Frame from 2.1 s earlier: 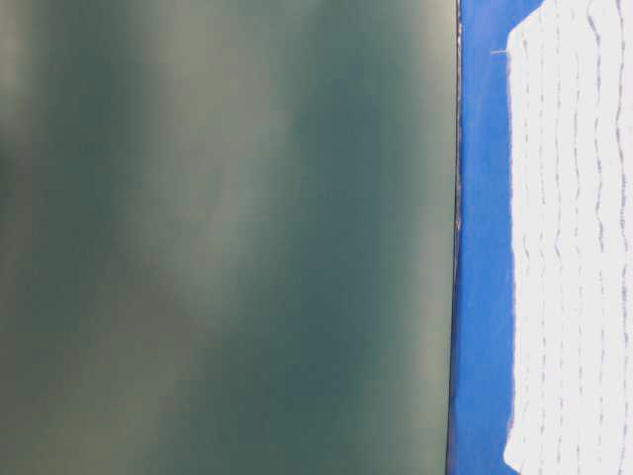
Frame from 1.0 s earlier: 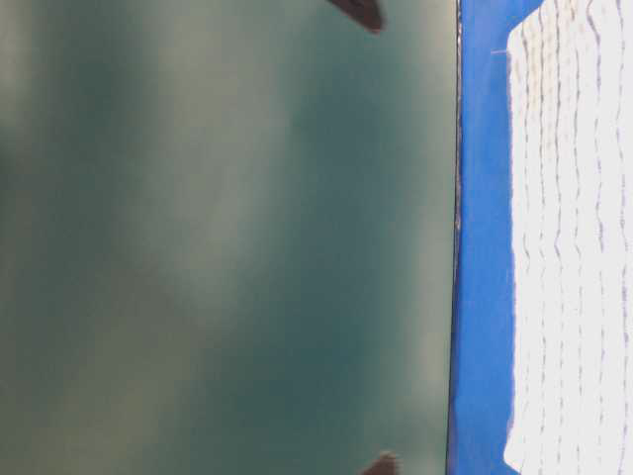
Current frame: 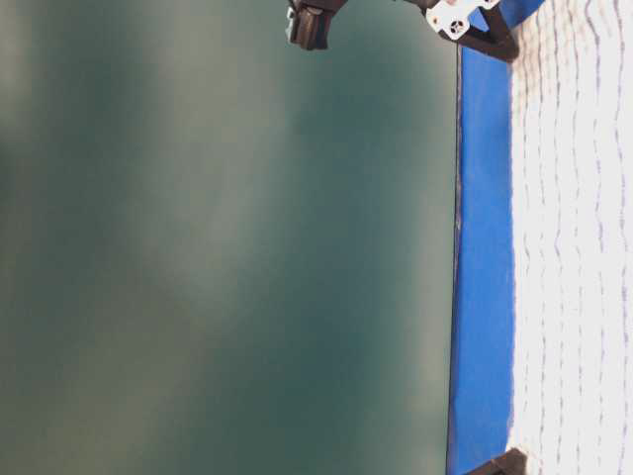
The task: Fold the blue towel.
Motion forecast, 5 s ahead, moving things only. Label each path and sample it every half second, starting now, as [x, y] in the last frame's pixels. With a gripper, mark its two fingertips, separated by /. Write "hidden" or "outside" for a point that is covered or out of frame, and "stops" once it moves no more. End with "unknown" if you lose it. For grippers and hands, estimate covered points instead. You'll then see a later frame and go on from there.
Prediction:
white towel with blue stripes: [573, 242] [573, 242] [569, 244] [556, 245] [581, 244] [581, 246] [595, 242] [609, 238] stops
left gripper: [523, 455]/[515, 450] [520, 454]/[515, 450] [481, 444]/[475, 441] [477, 466]/[470, 462] outside outside outside outside outside outside outside
right gripper: [511, 60]/[516, 53] [511, 57]/[516, 50] [489, 52]/[495, 46] [479, 48]/[485, 42] outside outside outside outside outside outside outside

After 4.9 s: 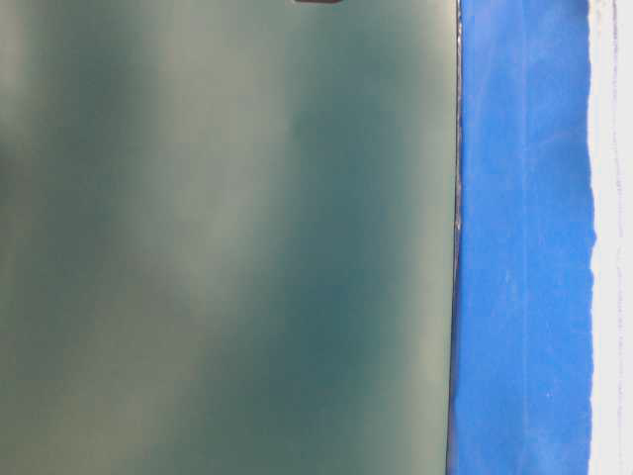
white towel with blue stripes: [612, 237] [612, 237] [546, 242] [503, 241] [486, 217] [474, 179] [461, 141] [479, 132] [509, 150] [540, 168] [545, 176]
left gripper: outside outside outside outside outside outside [408, 67]/[397, 63] [447, 75]/[435, 70] [504, 110]/[491, 104] [562, 145]/[548, 139] [565, 157]/[550, 151]
right gripper: outside outside outside outside outside outside [294, 187]/[298, 183] [312, 193]/[316, 189] [341, 204]/[346, 199] [370, 215]/[375, 210] [376, 218]/[381, 213]

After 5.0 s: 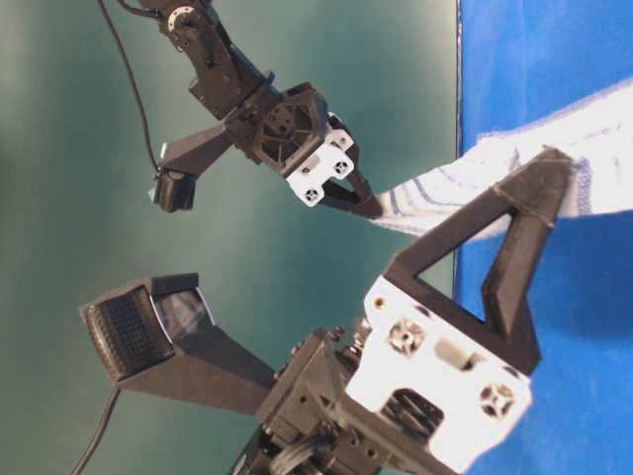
white towel with blue stripes: [544, 175] [564, 202] [563, 212] [563, 212] [563, 212] [563, 212] [563, 212] [560, 214] [554, 217] [546, 221] [533, 222]
left gripper: [566, 155]/[551, 149] [553, 200]/[528, 199] [307, 351]/[295, 342] [230, 427]/[211, 431] [275, 395]/[260, 391] [415, 304]/[407, 298] [490, 268]/[484, 265] [498, 264]/[494, 261] [484, 274]/[480, 272] [466, 274]/[462, 272] [433, 277]/[429, 274]
right gripper: [376, 218]/[381, 213] [374, 224]/[379, 219] [309, 173]/[313, 167] [252, 84]/[258, 79] [285, 94]/[292, 88] [406, 140]/[411, 134] [487, 159]/[493, 152] [489, 167]/[494, 161] [474, 163]/[479, 157] [460, 160]/[464, 154] [419, 163]/[424, 157]

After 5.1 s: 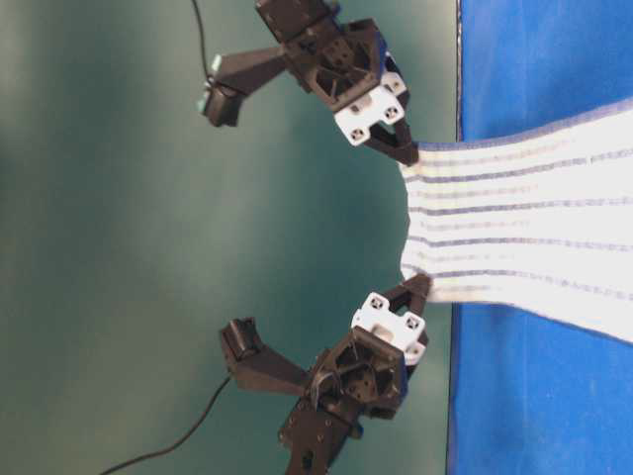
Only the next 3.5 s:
white towel with blue stripes: [530, 222] [535, 224] [556, 220] [577, 216] [589, 220] stops
left gripper: [427, 278]/[422, 275] [447, 296]/[440, 292] [512, 312]/[503, 307] [577, 328]/[566, 322] [619, 333]/[608, 325] [524, 368]/[493, 350] outside outside
right gripper: [411, 164]/[416, 158] [426, 156]/[432, 150] [478, 137]/[485, 130] [530, 118]/[538, 109] [574, 117]/[584, 107] [503, 108]/[525, 93] [257, 31]/[270, 22] outside

